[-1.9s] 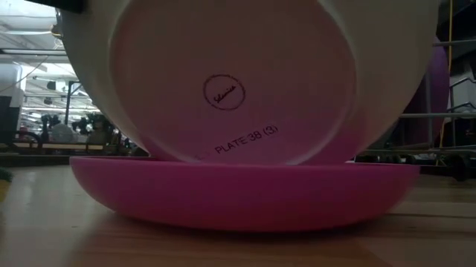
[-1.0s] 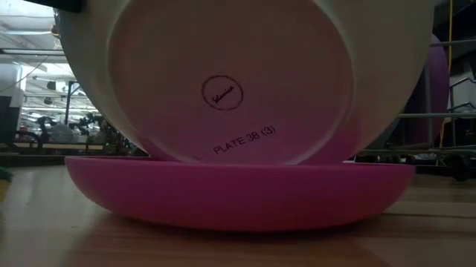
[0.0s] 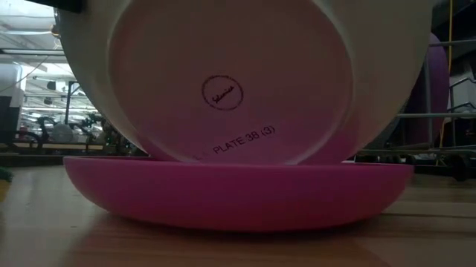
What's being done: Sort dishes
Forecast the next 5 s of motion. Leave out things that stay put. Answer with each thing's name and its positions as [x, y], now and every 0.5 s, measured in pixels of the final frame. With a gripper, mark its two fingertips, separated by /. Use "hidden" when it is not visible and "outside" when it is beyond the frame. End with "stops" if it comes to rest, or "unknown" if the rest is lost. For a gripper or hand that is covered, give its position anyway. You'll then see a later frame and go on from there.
white ceramic plate: [244, 31] [243, 31] [242, 31] [240, 30] [240, 29] [239, 29] [237, 27] [251, 11] [234, 4] [207, 0] [178, 1]
pink plastic plate: [239, 193] [238, 193] [237, 193] [235, 193] [235, 193] [235, 193] [235, 182] [234, 193] stops

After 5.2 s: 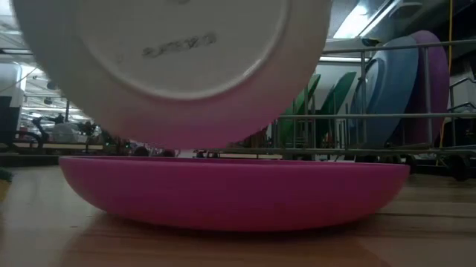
white ceramic plate: [171, 1] [165, 17] [163, 20] [162, 20] [161, 15] [168, 5] [175, 0] [181, 0] [171, 0] [196, 0] hidden

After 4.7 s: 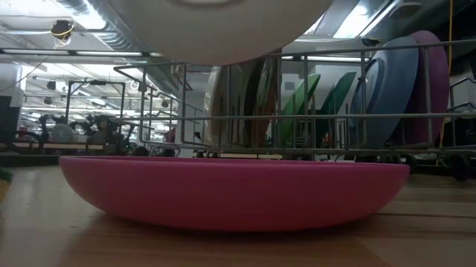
white ceramic plate: [218, 0] hidden hidden hidden [327, 10] [317, 34] [316, 46] [317, 58] [310, 78] [302, 89] [303, 92]
right gripper: outside outside outside outside outside [306, 27]/[314, 30] [306, 31]/[314, 34] [308, 37]/[317, 40] [303, 51]/[312, 54] [296, 58]/[310, 64] [299, 64]/[312, 74]

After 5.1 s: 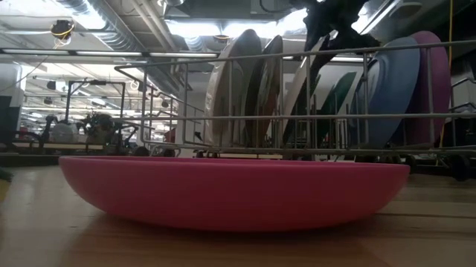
pink plastic plate: [234, 193] [234, 193] [234, 193] [234, 193] [234, 193] [234, 193] [234, 193] [238, 191] [243, 189] [264, 162] [309, 87]
left gripper: outside outside outside outside [129, 59]/[166, 53] [130, 59]/[167, 54] [130, 59]/[167, 54] [130, 59]/[167, 55] [130, 59]/[167, 55] [123, 46]/[161, 49] [113, 26]/[152, 38]
right gripper: [300, 65]/[313, 76] outside outside outside [443, 26]/[475, 30] [397, 109]/[465, 114] [371, 145]/[447, 153] [369, 161]/[430, 174] [376, 185]/[414, 203] [368, 159]/[381, 178] [350, 100]/[344, 113]

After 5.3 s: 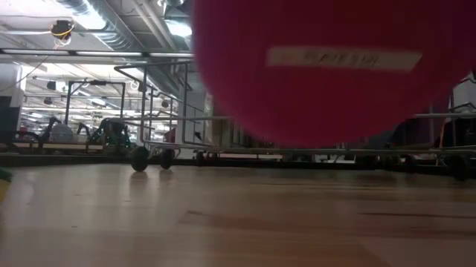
pink plastic plate: [336, 30] hidden hidden hidden [414, 0] [397, 0] [385, 1] [365, 24] [352, 35] [347, 36] [342, 37]
purple plastic plate: [420, 90] [420, 90] [420, 90] [420, 90] [422, 91] [428, 92] [433, 93] stops

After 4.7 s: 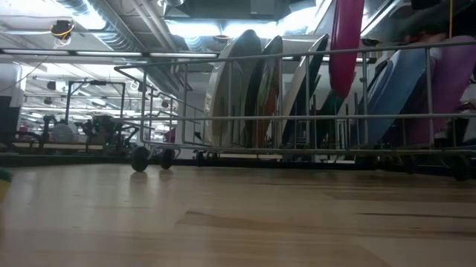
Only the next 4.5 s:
pink plastic plate: [346, 36] [340, 38] [332, 36] [326, 36] [328, 41] [329, 46] [331, 52] [335, 54] [328, 85] [334, 89]
right gripper: outside outside outside outside outside outside outside [332, 1]/[341, 2] [317, 34]/[325, 36] [326, 43]/[332, 47]

